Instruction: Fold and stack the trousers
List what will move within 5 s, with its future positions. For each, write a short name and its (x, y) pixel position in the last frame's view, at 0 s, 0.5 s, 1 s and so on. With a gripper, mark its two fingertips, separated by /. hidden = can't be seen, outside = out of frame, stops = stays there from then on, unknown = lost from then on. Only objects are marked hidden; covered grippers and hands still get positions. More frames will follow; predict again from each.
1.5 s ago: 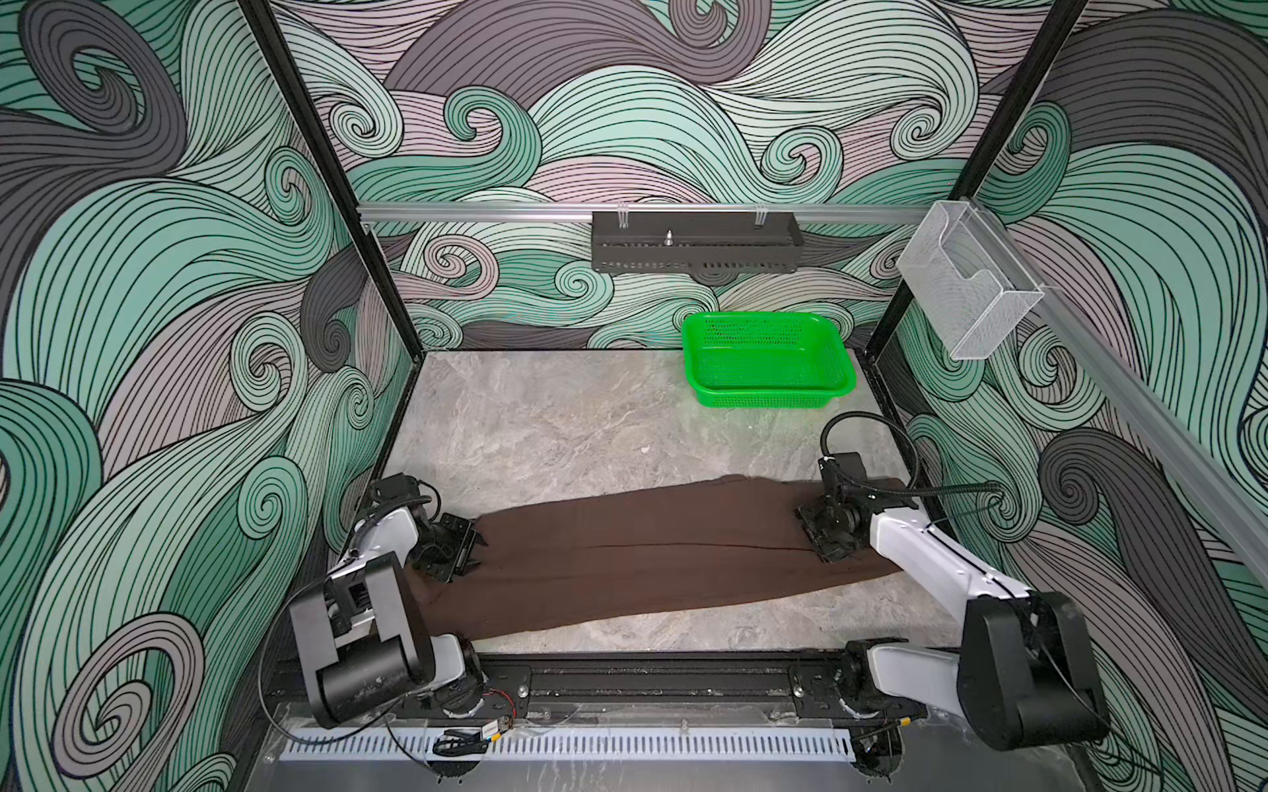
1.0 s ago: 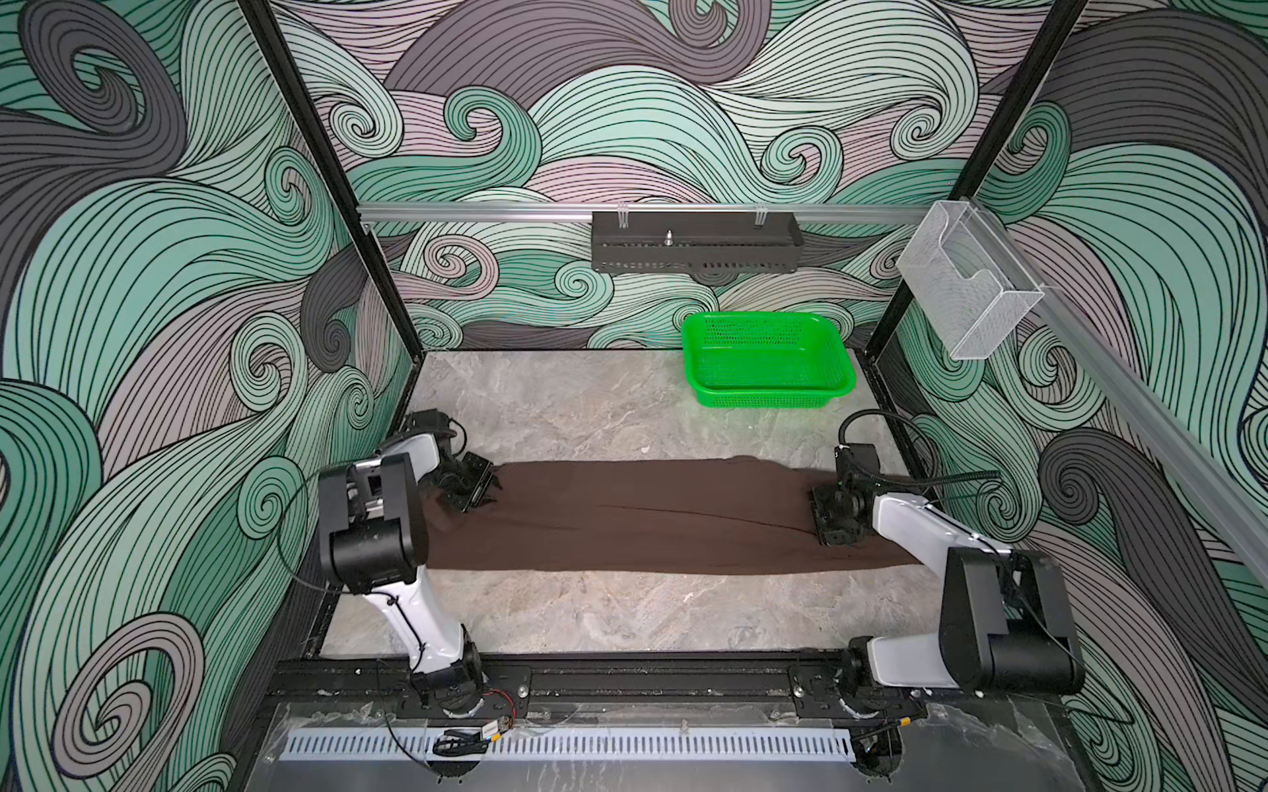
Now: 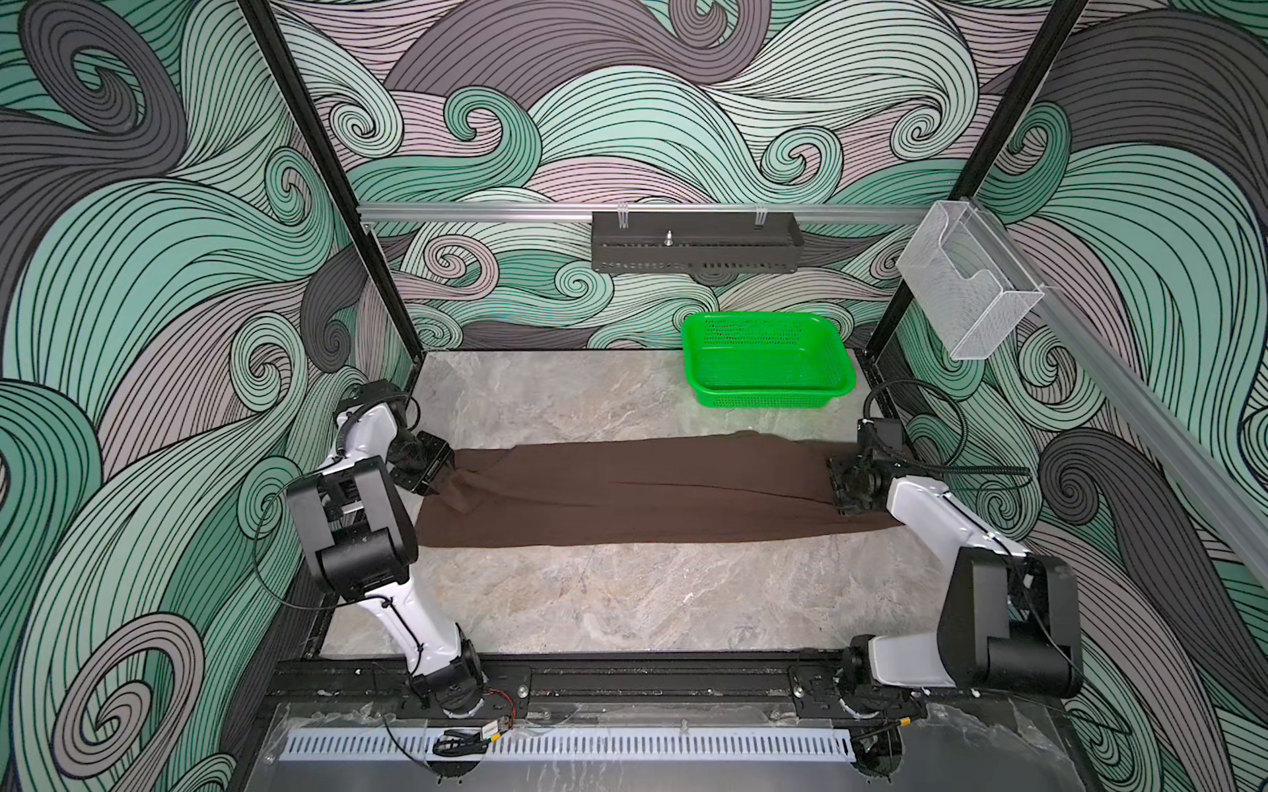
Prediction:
left gripper: (440, 485)/(454, 467) (442, 487)/(456, 469) (444, 489)/(458, 471) (445, 490)/(458, 474) (439, 444)/(447, 431) (443, 447)/(449, 438) (447, 473)/(454, 463) (443, 475)/(451, 465) stops
right gripper: (838, 509)/(828, 463) (835, 512)/(824, 466) (832, 515)/(820, 469) (832, 518)/(820, 472) (836, 516)/(825, 471) (846, 517)/(835, 470) (858, 521)/(848, 473) (869, 524)/(862, 475) (878, 526)/(874, 476) (876, 520)/(869, 471) (873, 517)/(862, 470)

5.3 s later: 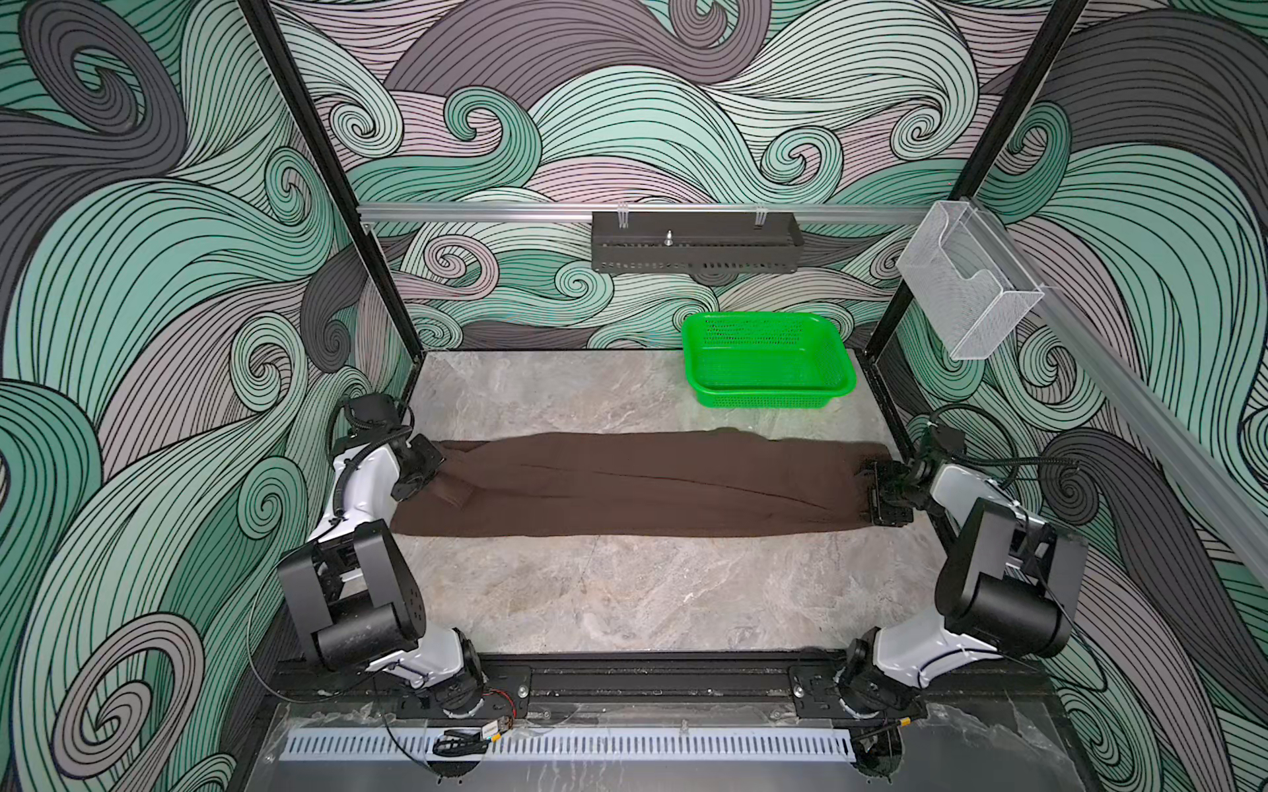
left gripper: (436, 473)/(444, 461) (434, 465)/(442, 453) (426, 430)/(433, 420) (428, 461)/(436, 451) (418, 406)/(424, 396) (428, 477)/(436, 467) (423, 474)/(429, 464) (419, 485)/(427, 473) (406, 485)/(416, 471) (487, 475)/(503, 453) (511, 517)/(521, 493)
right gripper: (872, 517)/(860, 471) (868, 519)/(860, 485) (876, 494)/(869, 468) (872, 515)/(866, 489) (884, 505)/(878, 479) (878, 533)/(874, 509) (883, 531)/(879, 507) (887, 534)/(883, 507) (890, 539)/(886, 501) (826, 503)/(810, 471) (810, 515)/(795, 483)

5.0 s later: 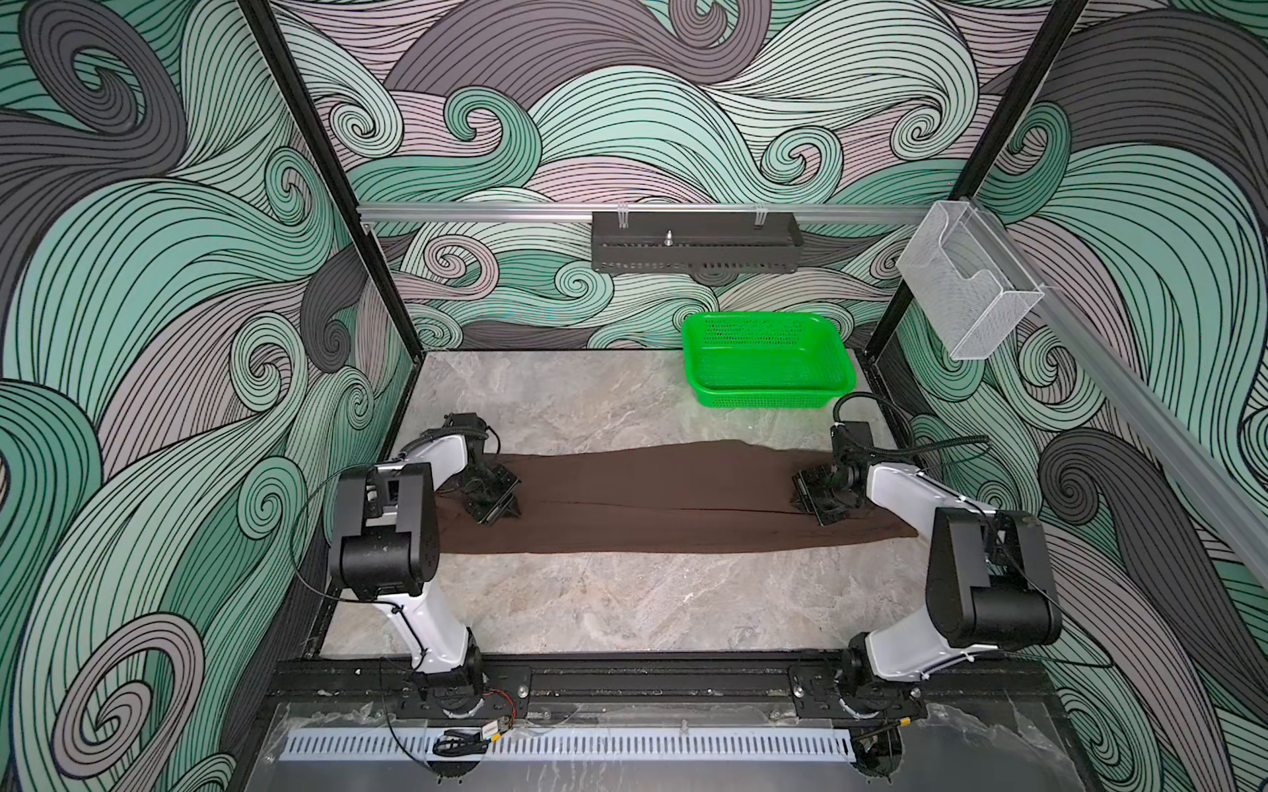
left gripper: (511, 517)/(521, 493) (499, 556)/(513, 533) (472, 505)/(485, 483) (458, 501)/(470, 485) (458, 501)/(470, 485) (456, 501)/(466, 485) (440, 501)/(450, 483) (444, 500)/(456, 483) (448, 498)/(462, 482) (452, 494)/(466, 477) (455, 490)/(469, 472)
right gripper: (810, 515)/(795, 483) (816, 527)/(798, 495) (800, 525)/(779, 485) (802, 560)/(781, 527) (787, 533)/(763, 501) (693, 533)/(668, 497) (678, 543)/(654, 513) (691, 547)/(670, 518) (705, 546)/(687, 518) (722, 521)/(706, 493) (739, 496)/(725, 469)

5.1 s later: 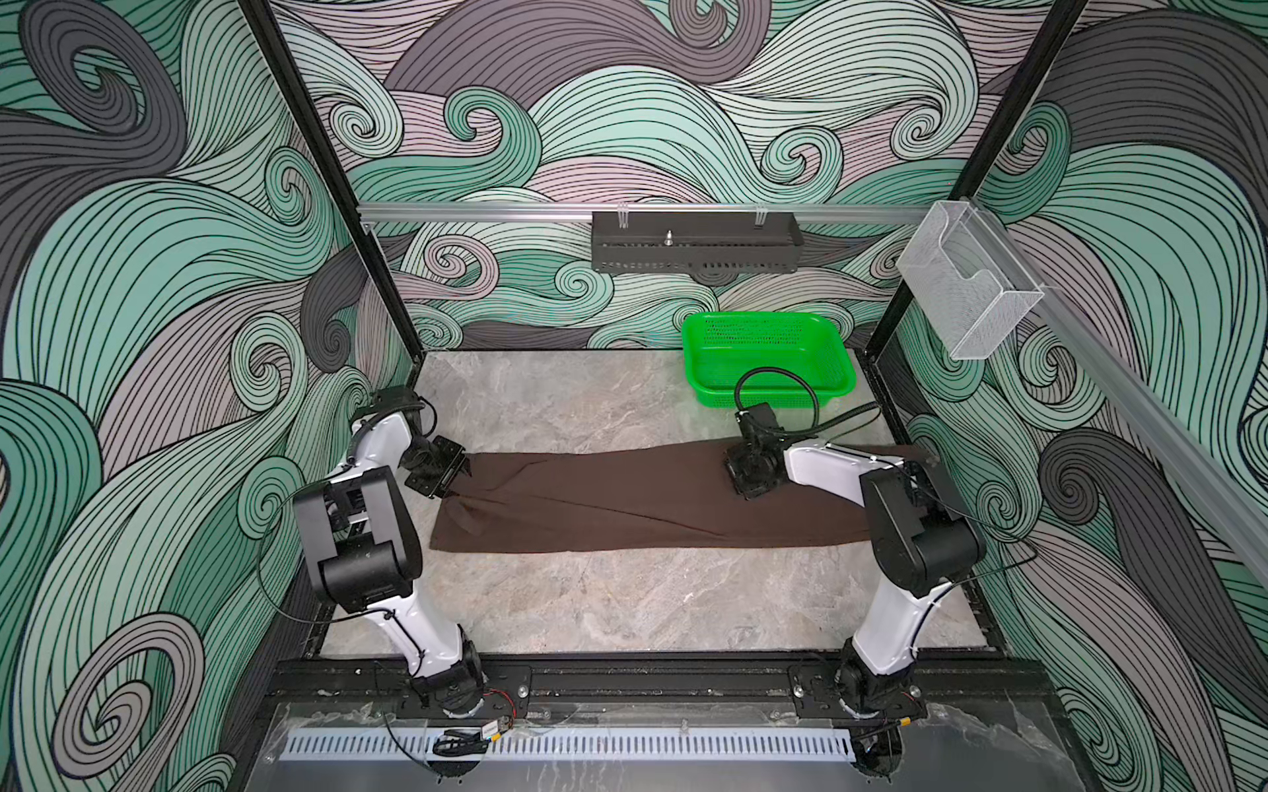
left gripper: (456, 489)/(470, 471) (471, 495)/(485, 477) (478, 497)/(489, 479) (473, 469)/(485, 454) (469, 457)/(481, 444) (463, 455)/(475, 442) (463, 491)/(475, 473) (474, 501)/(483, 480) (478, 505)/(483, 477) (466, 517)/(466, 481) (464, 519)/(470, 503)
right gripper: (741, 493)/(727, 465) (763, 499)/(747, 468) (777, 505)/(761, 471) (784, 513)/(769, 477) (792, 523)/(774, 486) (798, 533)/(778, 493) (774, 535)/(752, 491) (750, 533)/(728, 487) (741, 529)/(719, 483) stops

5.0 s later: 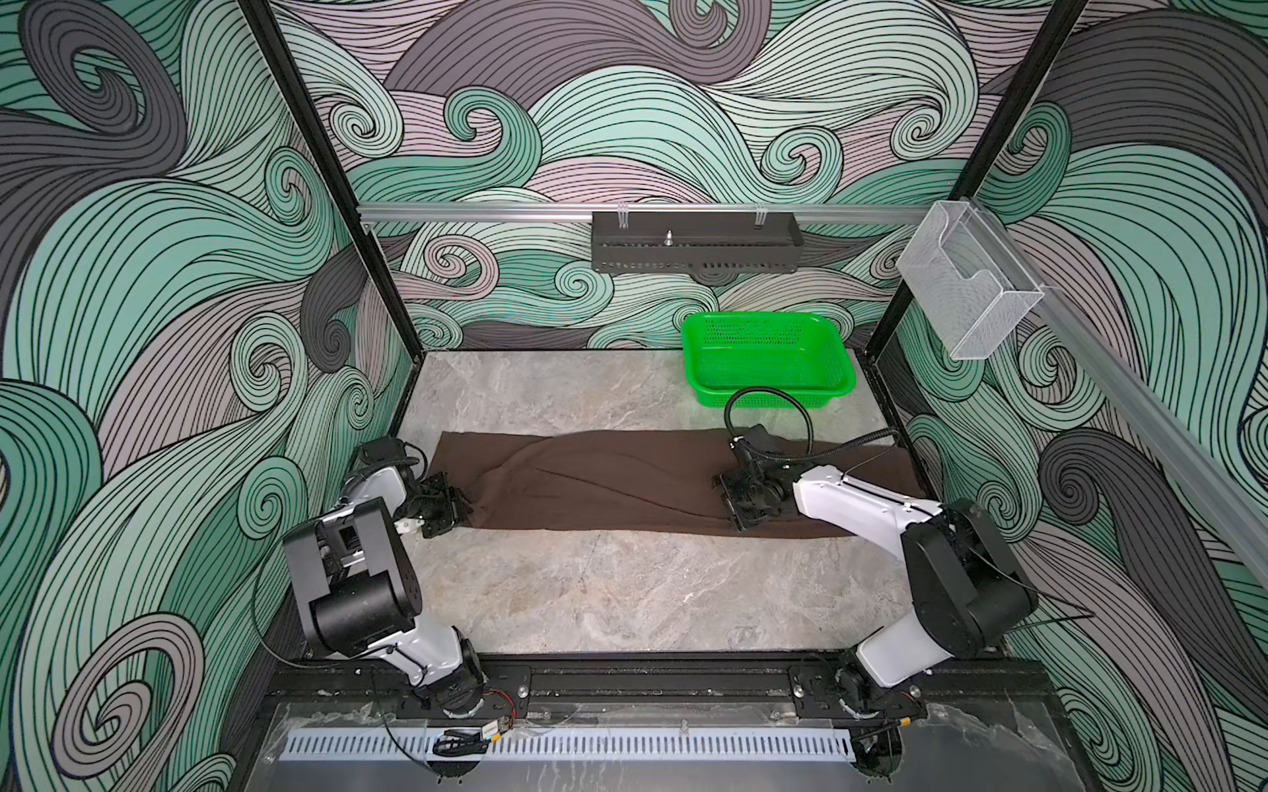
brown trousers: (670, 481) (647, 477) (637, 477) (634, 475) (633, 474) (637, 480) (642, 485) (652, 485) (661, 500) (667, 508) (672, 515)
left gripper: (464, 519)/(470, 503) (435, 427)/(440, 412) (438, 425)/(446, 412) (423, 419)/(429, 406) (420, 407)/(426, 395) (420, 432)/(427, 420) (426, 441)/(434, 429) (458, 388)/(464, 376) (435, 475)/(443, 463) (418, 504)/(439, 466) (410, 521)/(439, 466)
right gripper: (737, 525)/(717, 481) (737, 527)/(718, 483) (743, 536)/(726, 490) (762, 543)/(746, 498) (783, 534)/(765, 492) (788, 542)/(769, 500) (798, 548)/(779, 506) (824, 544)/(808, 501) (828, 556)/(810, 514) (836, 564)/(818, 522) (842, 571)/(825, 529)

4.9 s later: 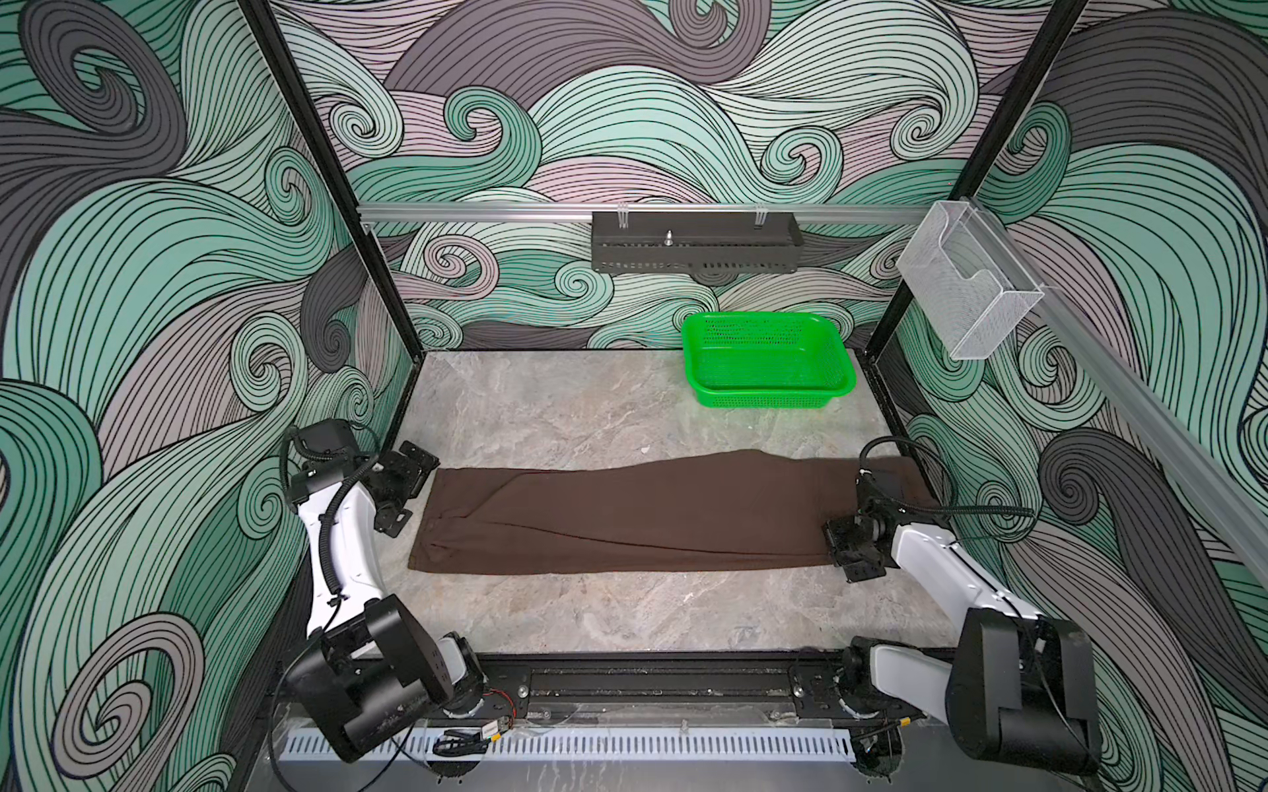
left gripper: (404, 523)/(436, 463) (432, 514)/(452, 475) (470, 506)/(494, 483) (462, 512)/(495, 494) (476, 513)/(503, 502) (507, 493)/(524, 490) (611, 495)/(665, 493) (585, 500)/(635, 489) (556, 513)/(601, 500) (571, 495)/(595, 488) (606, 581)/(625, 577)

